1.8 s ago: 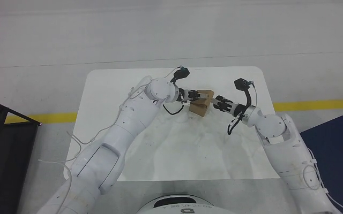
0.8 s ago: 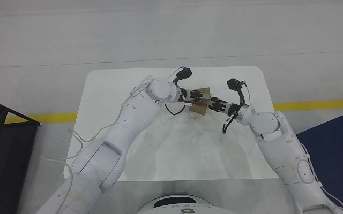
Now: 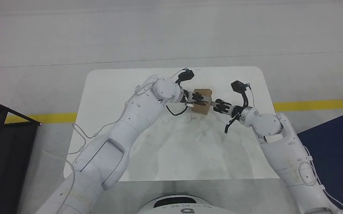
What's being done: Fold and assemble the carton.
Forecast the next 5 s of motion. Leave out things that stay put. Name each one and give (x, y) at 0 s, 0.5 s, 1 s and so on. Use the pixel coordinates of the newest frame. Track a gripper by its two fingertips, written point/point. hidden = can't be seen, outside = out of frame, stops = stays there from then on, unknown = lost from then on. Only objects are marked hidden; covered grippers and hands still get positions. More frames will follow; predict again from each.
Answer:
robot's left gripper: (190, 101)/(211, 100) (190, 97)/(213, 94) (183, 98)/(205, 94) (183, 99)/(206, 96) (185, 100)/(208, 96) (186, 100)/(208, 96) (186, 101)/(208, 97) (186, 102)/(209, 98) (186, 102)/(208, 99) (185, 103)/(207, 100) (185, 99)/(208, 95)
robot's right gripper: (209, 102)/(214, 103) (210, 101)/(215, 102) (212, 96)/(217, 97) (210, 97)/(214, 98) (206, 97)/(212, 99) (203, 98)/(208, 99) (202, 98)/(207, 99) (201, 99)/(207, 100) (201, 101)/(207, 102) (209, 106)/(215, 106) (210, 103)/(216, 103)

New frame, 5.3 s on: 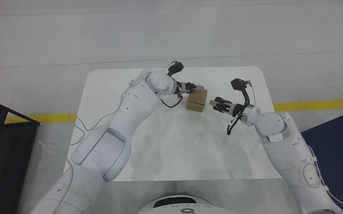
small brown cardboard carton: (197, 100) (197, 99) (197, 99) (197, 99) (197, 100) (197, 100) (196, 100) (197, 103) (197, 118) (197, 119) (191, 120)
robot's left gripper: (181, 94)/(204, 88) (174, 88)/(193, 79) (173, 91)/(191, 82) (170, 87)/(187, 76) stops
robot's right gripper: (208, 101)/(214, 101) (204, 94)/(211, 96) (204, 94)/(211, 96) (204, 87)/(206, 87) (194, 92)/(194, 92) (194, 91)/(195, 91) (201, 81)/(201, 81) (200, 86)/(200, 86) (197, 101)/(197, 101) (215, 100)/(215, 100) (200, 123)/(200, 123)

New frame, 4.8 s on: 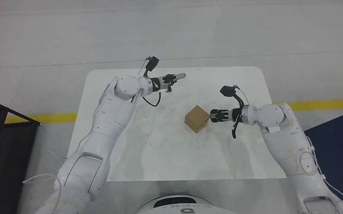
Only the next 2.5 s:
small brown cardboard carton: (197, 119) (183, 122) stops
robot's right gripper: (209, 115)/(209, 115) (192, 123)/(192, 123) (186, 118)/(186, 118) (187, 117)/(187, 117) (194, 97)/(194, 97) (203, 89)/(212, 88)

